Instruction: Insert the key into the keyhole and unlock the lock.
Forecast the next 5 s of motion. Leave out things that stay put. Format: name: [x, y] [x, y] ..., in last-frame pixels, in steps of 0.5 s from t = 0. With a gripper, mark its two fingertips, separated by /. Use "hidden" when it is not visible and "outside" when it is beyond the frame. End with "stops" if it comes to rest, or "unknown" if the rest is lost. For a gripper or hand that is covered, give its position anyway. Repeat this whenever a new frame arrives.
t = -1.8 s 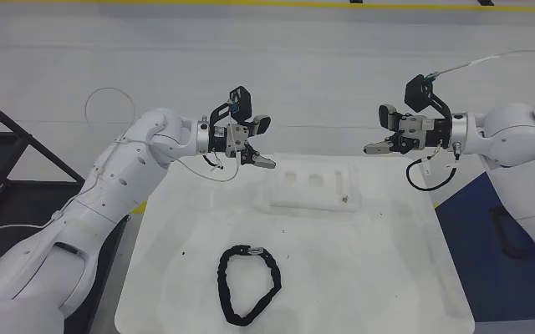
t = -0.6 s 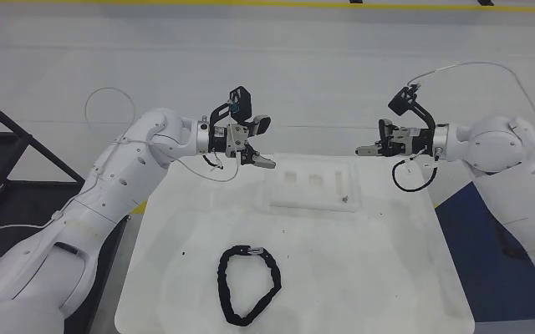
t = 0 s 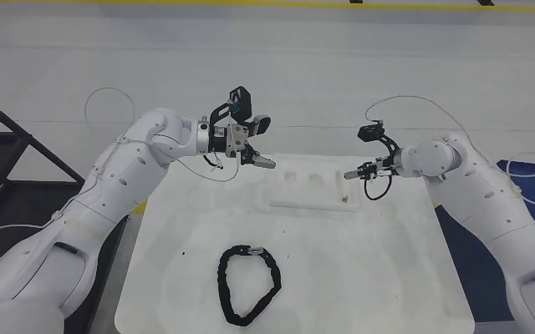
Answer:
small silver key: [344, 199] [344, 199] [344, 199] [344, 199] [344, 199] [344, 199] [344, 199] hidden hidden [344, 191] [341, 182]
robot's right gripper: [343, 177]/[375, 167] [334, 188]/[369, 185] [323, 187]/[360, 192] [323, 187]/[360, 192] [325, 192]/[363, 196] [334, 197]/[356, 200] [334, 199]/[350, 202] [337, 200]/[345, 202] [341, 201]/[341, 201] [342, 191]/[343, 191] [338, 178]/[339, 178]

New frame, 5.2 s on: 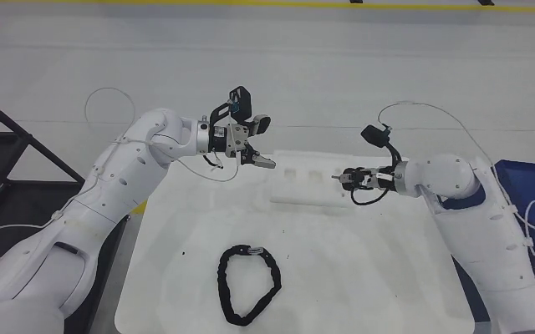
robot's left gripper: [269, 123]/[275, 169] [269, 123]/[275, 169] [264, 133]/[273, 178] [260, 184]/[261, 227] [260, 212]/[254, 256] [260, 212]/[254, 257] [259, 212]/[254, 258] [241, 224]/[230, 272] [248, 225]/[242, 272] [252, 234]/[246, 273] [255, 238]/[251, 269]

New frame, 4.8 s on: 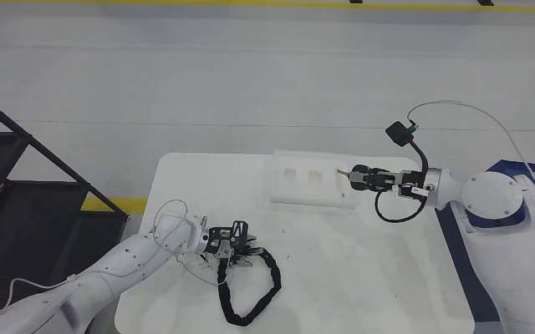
small silver key: [345, 174] [345, 174] [345, 177] [340, 196] [339, 209] [339, 210] [333, 220] [326, 223] [322, 223] [321, 224] [321, 231]
black chain lock: [248, 283] [249, 281] [254, 270] [274, 249] [289, 237] [292, 235] stops
robot's left gripper: [255, 237]/[250, 269] [256, 253]/[255, 255] [265, 239]/[264, 240] [286, 226]/[285, 228] [304, 221]/[303, 223] [304, 222]/[303, 223] [302, 215]/[302, 217] [305, 224]/[305, 225] [308, 221]/[308, 223] [308, 223]/[308, 224] [306, 226]/[305, 228]
robot's right gripper: [346, 176]/[347, 176] [346, 176]/[347, 176] [346, 176]/[347, 176] [341, 204]/[342, 204] [341, 213]/[341, 213] [341, 213]/[341, 213] [334, 223]/[335, 223] [323, 229]/[323, 228] [322, 224]/[322, 223] [320, 228]/[321, 227] [321, 234]/[322, 234]

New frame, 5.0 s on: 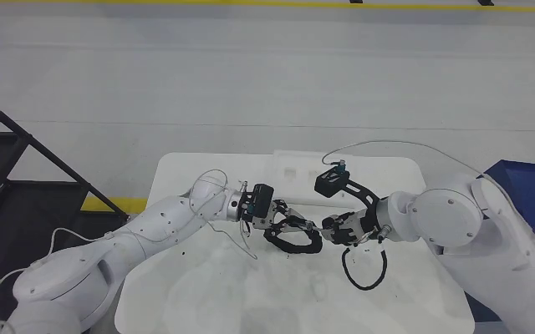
small silver key: [321, 231] [318, 232] [317, 232] [317, 233] [317, 234] [315, 233] [313, 232] [311, 230] [308, 222] [308, 258] [363, 259]
robot's left gripper: [306, 226]/[305, 228] [305, 226]/[305, 228] [306, 227]/[306, 229] [306, 227]/[305, 229] [306, 228]/[306, 230] [307, 230]/[307, 232] [308, 231]/[307, 232] [309, 230]/[308, 232] [307, 224]/[307, 226] [306, 221]/[306, 222] [300, 209]/[300, 211]
robot's right gripper: [321, 234]/[322, 234] [319, 236]/[319, 235] [318, 236]/[319, 235] [318, 237]/[319, 237] [318, 239]/[319, 238] [317, 238]/[318, 237] [314, 236]/[315, 235] [312, 234]/[313, 234] [309, 226]/[309, 225] [298, 219]/[313, 211] [308, 203]/[334, 187]

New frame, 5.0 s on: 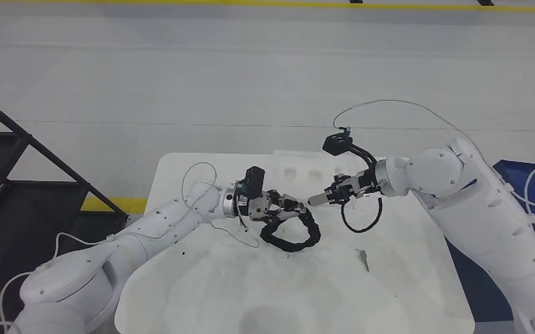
small silver key: [363, 259] [374, 256] [380, 254] [380, 254] [380, 254] [380, 254] [380, 254] [373, 245] [360, 231] [352, 210] [344, 192]
robot's left gripper: [300, 209]/[300, 211] [291, 214]/[291, 216] [294, 220]/[294, 221] stops
robot's right gripper: [308, 203]/[334, 187] [325, 221]/[351, 194] [350, 238]/[382, 218] [357, 250]/[391, 236] [354, 250]/[386, 232] [367, 261]/[385, 227] [373, 256]/[381, 239] [375, 249]/[375, 248] [364, 232]/[364, 231] [346, 204]/[346, 204] [346, 190]/[346, 190]

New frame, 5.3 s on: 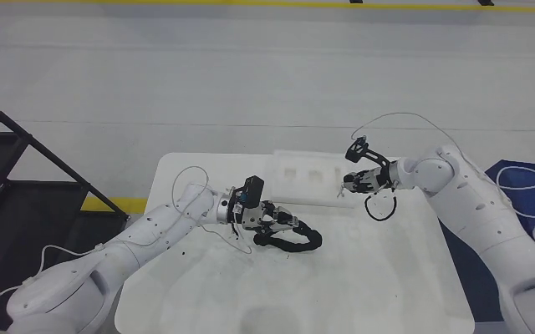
robot's left gripper: [293, 223]/[293, 225] [293, 223]/[293, 225] [294, 223]/[293, 224] [285, 218]/[285, 220] stops
robot's right gripper: [343, 187]/[343, 186] [343, 185]/[343, 184] [345, 181]/[345, 181] [346, 184]/[346, 184] [349, 187]/[350, 186] [348, 186]/[349, 186] [347, 191]/[347, 191] [337, 195]/[358, 180] [347, 211]/[358, 178] [344, 207]/[352, 185] [345, 196]/[346, 192]

